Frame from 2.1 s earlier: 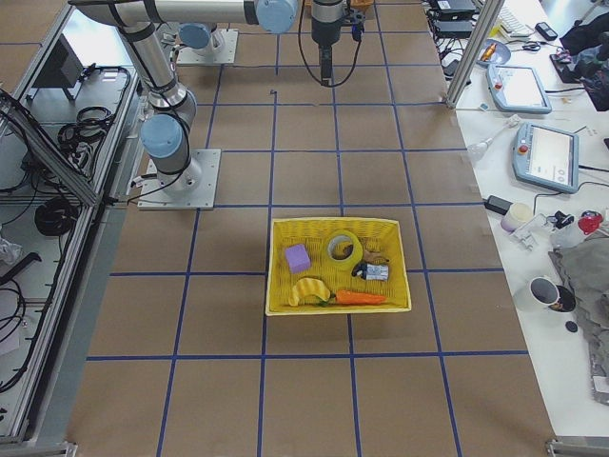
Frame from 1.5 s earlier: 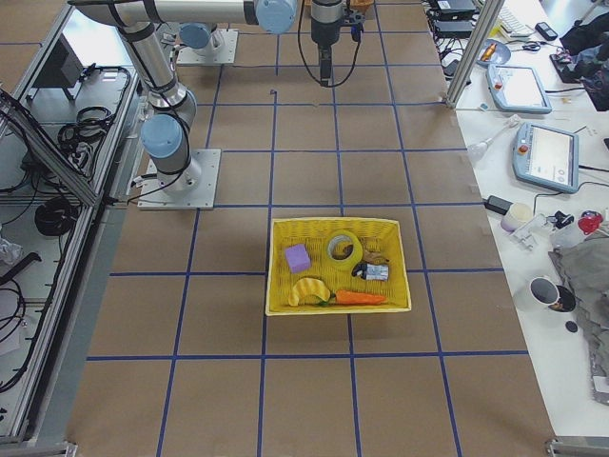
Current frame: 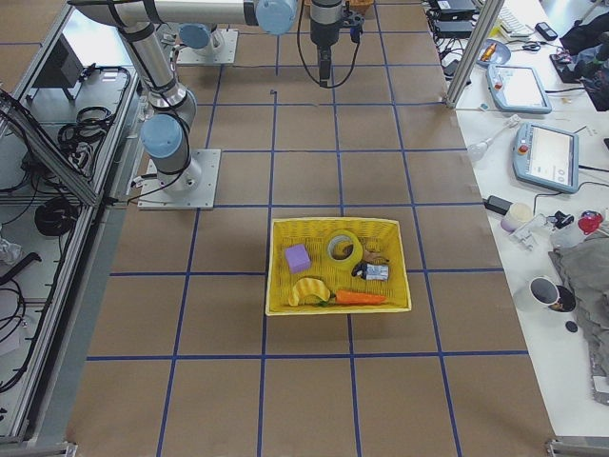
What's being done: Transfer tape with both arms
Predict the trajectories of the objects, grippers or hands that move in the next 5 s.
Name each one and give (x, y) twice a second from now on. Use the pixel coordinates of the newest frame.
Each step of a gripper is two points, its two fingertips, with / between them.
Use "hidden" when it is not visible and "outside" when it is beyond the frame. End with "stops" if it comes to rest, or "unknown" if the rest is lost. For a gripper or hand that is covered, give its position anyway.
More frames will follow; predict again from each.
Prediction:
yellow tape roll: (344, 249) (344, 249) (344, 249) (344, 249) (344, 250) (346, 251) (348, 252) (347, 235) (345, 218) (343, 196) (341, 155)
left gripper: (324, 87)/(324, 82) (325, 96)/(325, 91) (328, 109)/(328, 104) (342, 173)/(344, 168) (354, 230)/(357, 224) (350, 243)/(355, 238) (347, 256)/(353, 252) (345, 235)/(351, 232) (343, 213)/(348, 212) (341, 187)/(346, 188) (341, 148)/(346, 149)

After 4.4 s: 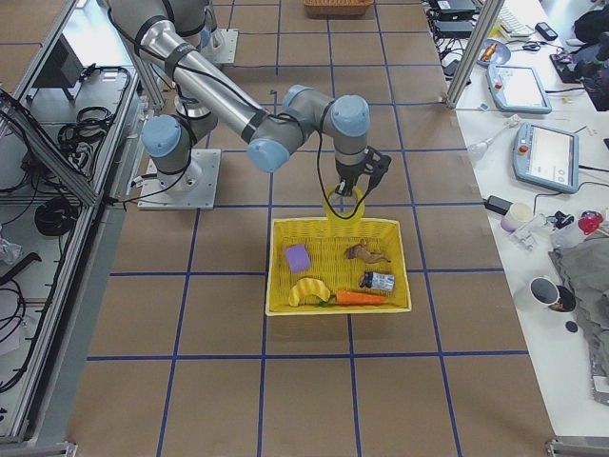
yellow tape roll: (344, 205) (342, 164) (340, 124) (338, 95) (337, 96) (336, 98) (336, 98) (336, 98) (335, 97) (334, 96) (341, 86)
left gripper: (341, 196)/(346, 196) (341, 157)/(346, 158) (341, 118)/(346, 120) (341, 89)/(345, 91) (340, 86)/(345, 88) (340, 83)/(345, 85) (344, 83)/(347, 83) stops
right gripper: outside outside outside outside outside outside outside outside outside (332, 91)/(332, 86) (340, 82)/(340, 76)

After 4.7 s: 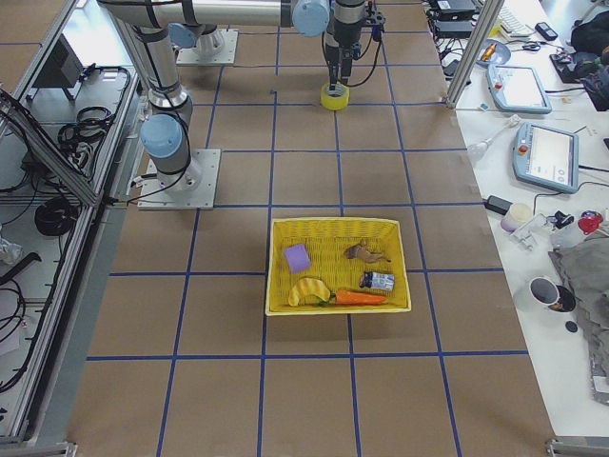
yellow tape roll: (334, 96) (345, 82) (361, 49) hidden hidden hidden hidden hidden hidden hidden hidden
right gripper: (332, 91)/(332, 86) (343, 77)/(343, 72) (359, 44)/(359, 39) outside outside outside outside outside outside outside outside

